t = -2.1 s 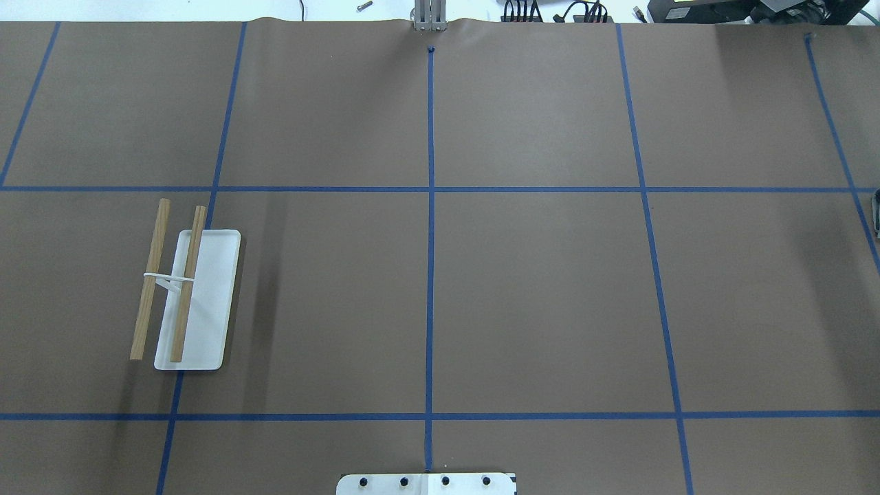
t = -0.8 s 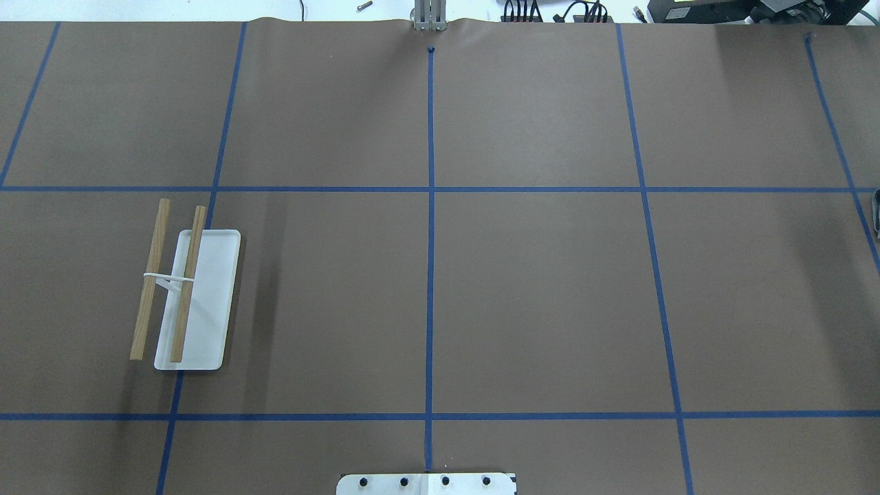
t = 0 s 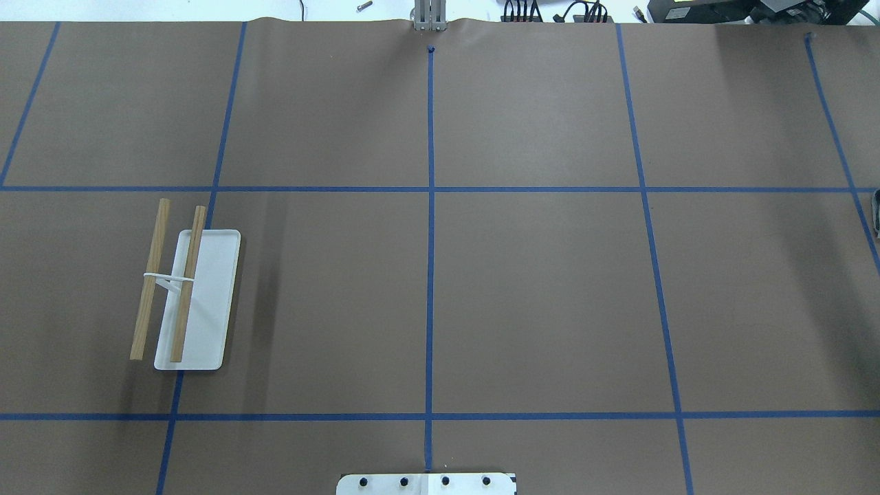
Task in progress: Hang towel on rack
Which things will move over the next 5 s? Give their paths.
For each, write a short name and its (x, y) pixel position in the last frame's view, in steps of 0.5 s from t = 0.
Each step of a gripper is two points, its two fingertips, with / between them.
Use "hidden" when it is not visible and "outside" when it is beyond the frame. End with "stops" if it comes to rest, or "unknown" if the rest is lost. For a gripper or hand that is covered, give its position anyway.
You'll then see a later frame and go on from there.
blue towel: (876, 214) (876, 214) (876, 214) (876, 214) (876, 214) (877, 212) (876, 210) (874, 206) (870, 194) (859, 171) (801, 153)
robot's right gripper: outside outside outside (876, 184)/outside (874, 197)/outside (879, 204)/outside outside outside outside outside (809, 106)/(810, 105)

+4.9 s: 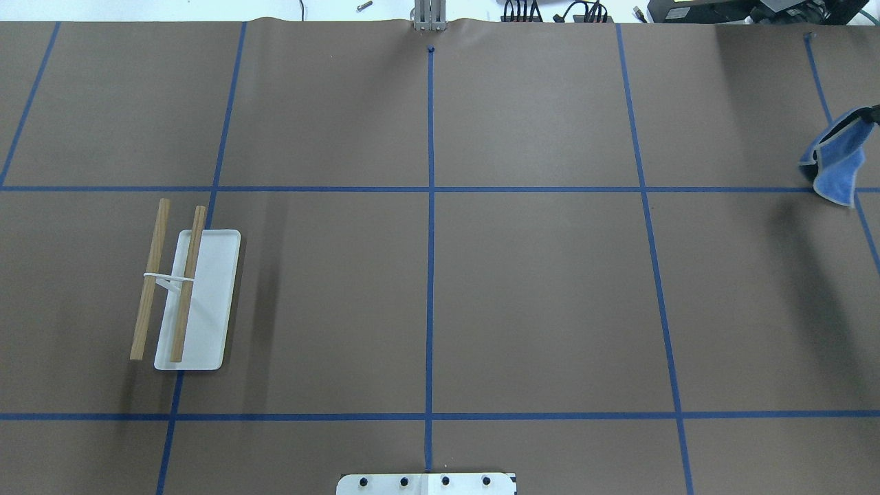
blue towel: (836, 158) (702, 138) (599, 138) (523, 147) (470, 172) (449, 191) (435, 210) (426, 213) stops
robot's left gripper: outside outside (27, 86)/(58, 117) (163, 114)/(189, 143) (291, 152)/(320, 185) (337, 163)/(368, 196) (358, 170)/(389, 203) (363, 174)/(395, 207) (369, 178)/(394, 204) (379, 190)/(384, 195) (380, 193)/(380, 193)
robot's right gripper: (834, 110)/(835, 109) (732, 96)/(732, 95) (625, 95)/(625, 95) (545, 104)/(546, 104) (475, 126)/(476, 126) (444, 151)/(446, 151) (430, 169)/(431, 169) (423, 173)/(424, 172) stops

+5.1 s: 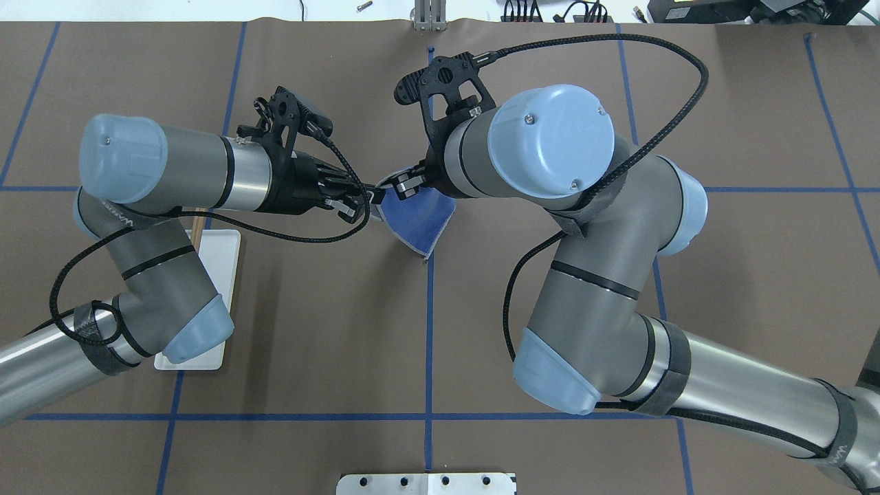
blue towel: (417, 213) (409, 210) (375, 217) (309, 222) (238, 220) (198, 225) (159, 229) (193, 239) stops
robot's left gripper: (380, 192)/(380, 193) (375, 192)/(376, 192) (338, 202)/(338, 202) (278, 210)/(279, 210) (179, 199)/(180, 199) (104, 225)/(105, 224) (65, 228)/(66, 228) (35, 222)/(55, 210) outside outside outside
robot's right gripper: (416, 174)/(427, 169) (428, 145)/(483, 128) (540, 110)/(595, 94) (630, 91)/(684, 77) (724, 91)/(776, 73) (815, 108)/(867, 86) (852, 118)/outside (860, 124)/outside outside outside outside

